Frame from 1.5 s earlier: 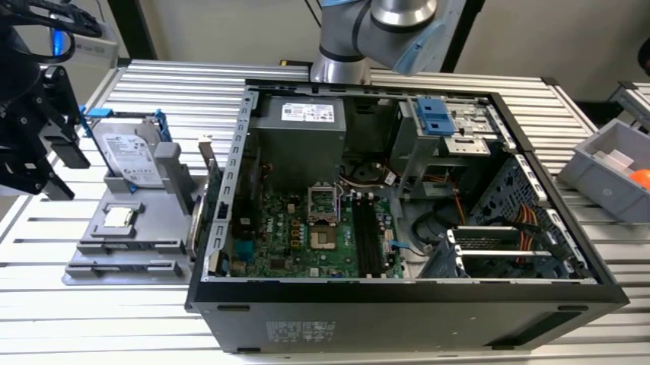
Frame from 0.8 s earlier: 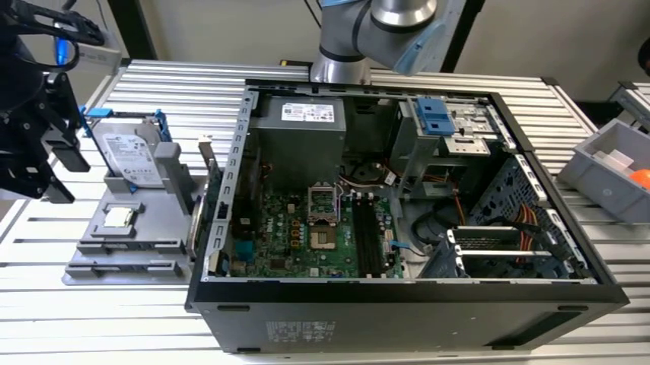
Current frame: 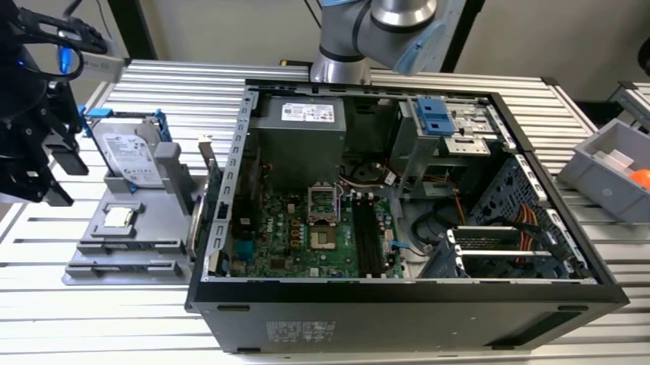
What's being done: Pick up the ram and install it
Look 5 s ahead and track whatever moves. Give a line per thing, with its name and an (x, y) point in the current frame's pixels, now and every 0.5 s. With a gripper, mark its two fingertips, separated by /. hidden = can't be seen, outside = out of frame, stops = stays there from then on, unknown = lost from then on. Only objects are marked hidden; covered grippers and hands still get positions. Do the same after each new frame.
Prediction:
gripper: (81, 150)/(47, 214) (82, 151)/(49, 216) (83, 153)/(50, 217) (84, 155)/(52, 219) (86, 158)/(54, 222) (87, 160)/(56, 224) (89, 162)/(58, 226) (90, 165)/(60, 228) (91, 167)/(62, 230) (93, 170)/(64, 232) (95, 172)/(66, 234)

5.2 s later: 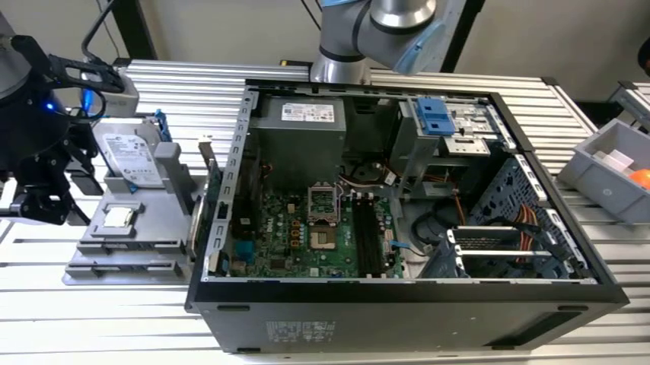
gripper: (95, 172)/(67, 234) (98, 173)/(70, 235) (99, 175)/(72, 237) (100, 177)/(73, 239) (101, 178)/(74, 240) (101, 178)/(75, 240) (102, 179)/(75, 240) (103, 181)/(76, 242) (104, 183)/(79, 245) stops

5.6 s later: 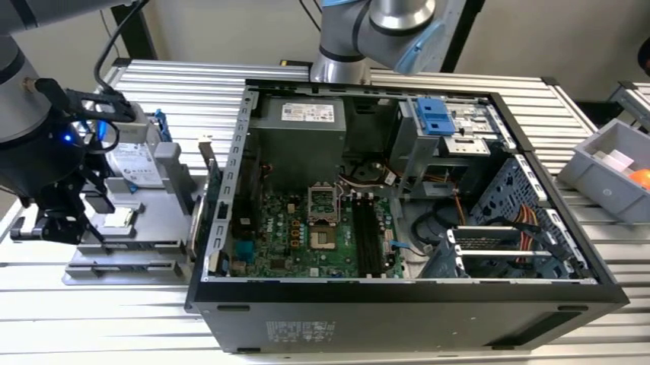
gripper: (107, 191)/(82, 253) (107, 194)/(82, 256) (107, 197)/(82, 260) (107, 200)/(82, 263) (108, 203)/(83, 266) (109, 206)/(84, 269) (111, 208)/(86, 271) (112, 210)/(88, 272) (113, 212)/(89, 274) (114, 215)/(91, 277) (115, 217)/(92, 279)

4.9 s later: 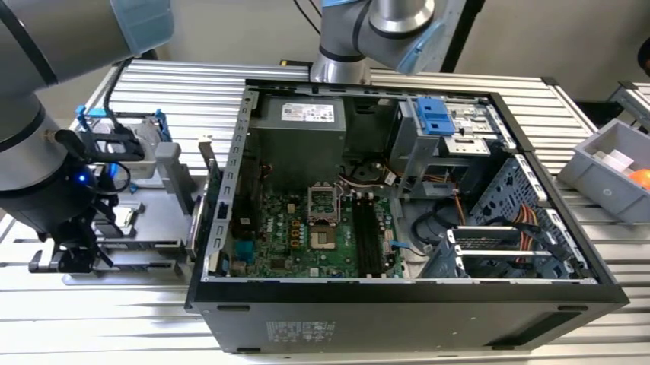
gripper: (115, 217)/(92, 279) (116, 219)/(93, 280) (117, 221)/(95, 283) (118, 224)/(96, 285) (120, 226)/(98, 287) (122, 227)/(101, 288) (125, 229)/(104, 290) (127, 231)/(106, 291) (128, 233)/(107, 293) stops

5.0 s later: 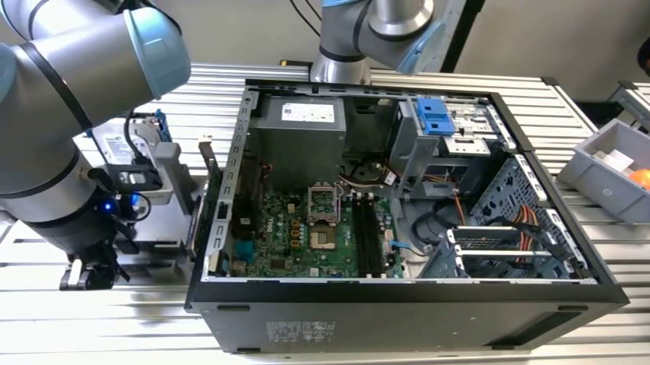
gripper: (131, 234)/(111, 293) (132, 236)/(112, 294) (132, 236)/(112, 294) (126, 267)/(126, 267) stops

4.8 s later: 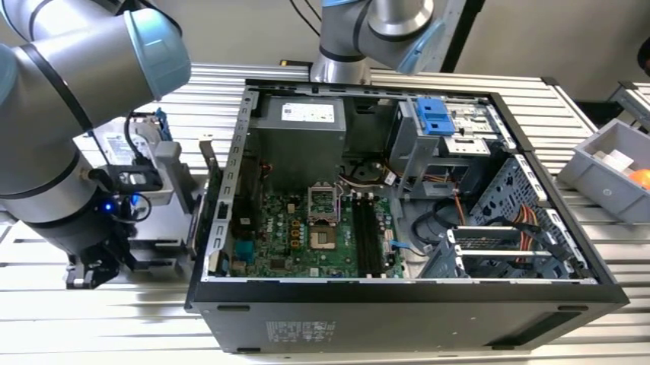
RAM stick: (122, 267) (120, 264) (118, 262) (117, 260) (116, 259) (115, 257) (114, 255) (112, 254) stops
gripper: (126, 267)/(126, 267) (124, 265)/(124, 265) (122, 263)/(122, 263) (121, 261)/(121, 261) (120, 260)/(120, 260) (119, 258)/(119, 258) (118, 257)/(118, 257) (116, 255)/(116, 255) stops

